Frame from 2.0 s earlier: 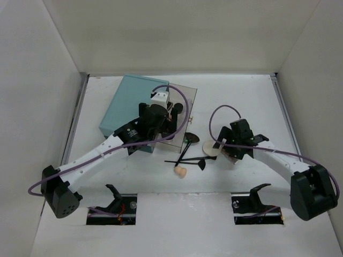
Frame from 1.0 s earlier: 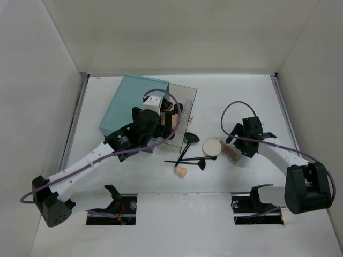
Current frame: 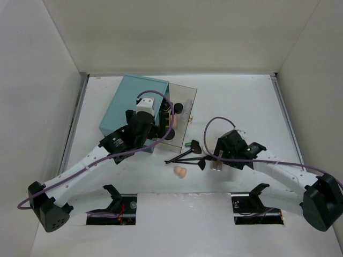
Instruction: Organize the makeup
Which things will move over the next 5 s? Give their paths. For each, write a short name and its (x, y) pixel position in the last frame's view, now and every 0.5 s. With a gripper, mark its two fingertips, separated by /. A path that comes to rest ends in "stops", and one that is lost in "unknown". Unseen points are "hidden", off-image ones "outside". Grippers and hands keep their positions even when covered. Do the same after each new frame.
clear upper drawer: (173, 116) (173, 116) (173, 116) (173, 116) (173, 116) (173, 116) (173, 116) (173, 116) (173, 116) (173, 116) (161, 113)
eyeshadow palette: (218, 160) (217, 160) (217, 160) (226, 143) (213, 118) (177, 116) (161, 120) (157, 123) (157, 123) (157, 123) hidden
robot's left gripper: (144, 124)/(165, 126) (142, 123)/(162, 124) (138, 121)/(159, 122) (134, 120)/(155, 120) (128, 118)/(149, 116) (124, 119)/(145, 116) (122, 119)/(143, 116) (120, 118)/(141, 114) (102, 106)/(111, 103) (108, 102)/(115, 100) (112, 98)/(117, 97)
robot's right gripper: (213, 159)/(230, 165) (210, 161)/(226, 164) (212, 164)/(222, 166) (217, 154)/(228, 158) (208, 129)/(219, 131) (168, 121)/(179, 121) (158, 128)/(171, 129) (166, 123)/(174, 123) (200, 126)/(204, 127) (187, 130)/(190, 130) (174, 124)/(177, 124)

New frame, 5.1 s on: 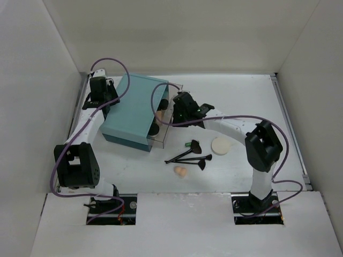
clear upper drawer: (160, 112) (146, 109) stops
clear lower drawer: hidden (146, 119) (146, 119) (146, 119) (146, 119) (146, 119) (165, 124) stops
robot's left gripper: (112, 98)/(117, 97) (112, 98)/(117, 97) (112, 98)/(117, 97) (112, 98)/(117, 97) (112, 98)/(117, 97) (112, 98)/(117, 97) (112, 98)/(117, 97) (111, 99)/(116, 97) (106, 105)/(125, 101) (115, 101)/(136, 98) (116, 103)/(137, 101)
robot's right gripper: (172, 124)/(176, 124) (156, 117)/(163, 118) (163, 123)/(171, 124) (160, 119)/(166, 121) (159, 119)/(163, 122) (160, 120)/(162, 122) (180, 125)/(182, 127) (190, 130)/(197, 133) (209, 131)/(225, 138) (214, 139)/(231, 145) (215, 142)/(232, 147)

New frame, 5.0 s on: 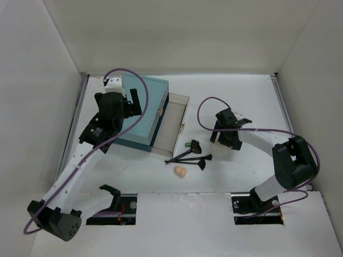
round cream powder puff: (220, 146) (220, 146) (219, 146) (219, 146) (222, 146) (219, 145) (187, 114) (168, 120) stops
robot's left gripper: (116, 103)/(137, 101) (113, 103)/(134, 100) (107, 100)/(129, 96) (107, 100)/(129, 96) (106, 100)/(128, 96) (104, 99)/(126, 95) (117, 103)/(139, 101) (137, 113)/(159, 115) (180, 157)/(195, 171) (179, 170)/(189, 183) (183, 170)/(184, 171)
robot's right gripper: (215, 142)/(232, 147) (215, 142)/(232, 147) (219, 145)/(219, 145) (210, 133)/(226, 140) (212, 142)/(228, 150) (219, 146)/(221, 147) (180, 112)/(184, 112) (167, 115)/(183, 118) (206, 117)/(222, 124) (210, 124)/(226, 131) (214, 125)/(230, 132)

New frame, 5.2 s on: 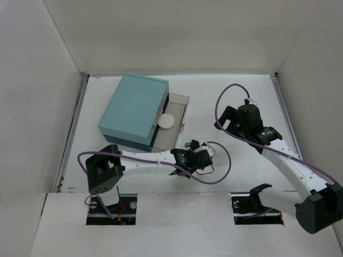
thin black fan brush: hidden (188, 163) (188, 163) (188, 163) (188, 163) (187, 164) (182, 148) (168, 126) (171, 132) (174, 135) (174, 135)
black round-headed brush: (195, 158) (195, 158) (195, 158) (195, 158) (195, 158) (195, 157) (188, 141) (170, 119) (168, 122) stops
small green tube: (192, 144) (192, 144) (192, 144) hidden hidden (189, 130) (188, 127) (188, 127) (188, 127) (188, 127) hidden
robot's left gripper: (186, 168)/(187, 168) (169, 128)/(176, 131) (176, 127)/(192, 138) (187, 155)/(198, 166) (190, 157)/(196, 164) (194, 161)/(195, 163) (197, 136)/(199, 137) (171, 115)/(173, 116) (161, 108)/(179, 113) (128, 95)/(150, 96) (109, 103)/(129, 97)
robot's right gripper: (216, 123)/(231, 131) (216, 126)/(231, 134) (217, 129)/(232, 136) (228, 125)/(242, 134) (228, 125)/(243, 134) (229, 124)/(243, 133) (225, 126)/(240, 134) (201, 139)/(216, 146) (185, 140)/(197, 148) (184, 139)/(194, 147) (185, 145)/(193, 151)

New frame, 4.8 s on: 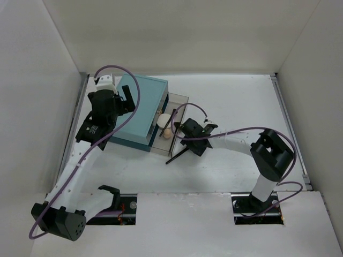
large black fan brush: (184, 150) (185, 152) (190, 147) (172, 132) (159, 131) stops
small green tube: hidden hidden (188, 127) (188, 127) (188, 127) (188, 127) (188, 128) (190, 127) (192, 115) (173, 125) (160, 132)
robot's left gripper: (111, 102)/(132, 98) (107, 105)/(126, 99) (103, 108)/(122, 101) (103, 113)/(121, 105) (103, 113)/(120, 105) (102, 115)/(120, 106) (100, 115)/(117, 106) (99, 116)/(116, 107) (101, 115)/(118, 108) (105, 110)/(113, 107) (105, 109)/(111, 107)
robot's right gripper: (185, 144)/(195, 151) (187, 147)/(189, 149) (198, 139)/(199, 140) (171, 114)/(175, 116) (189, 111)/(200, 117) (194, 123)/(203, 130) (188, 122)/(195, 129) (189, 128)/(191, 130) (193, 115)/(196, 117) (163, 121)/(167, 123) (179, 122)/(184, 124)

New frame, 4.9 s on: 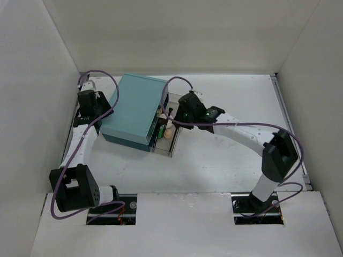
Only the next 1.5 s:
clear lower drawer: (167, 124) (165, 123) (150, 120) (146, 119)
robot's left gripper: (105, 109)/(111, 107) (106, 108)/(112, 106) (107, 107)/(113, 105) (103, 109)/(121, 103)
robot's right gripper: (173, 121)/(180, 123) (183, 134)/(185, 135) (159, 123)/(161, 124) (161, 120)/(175, 124)

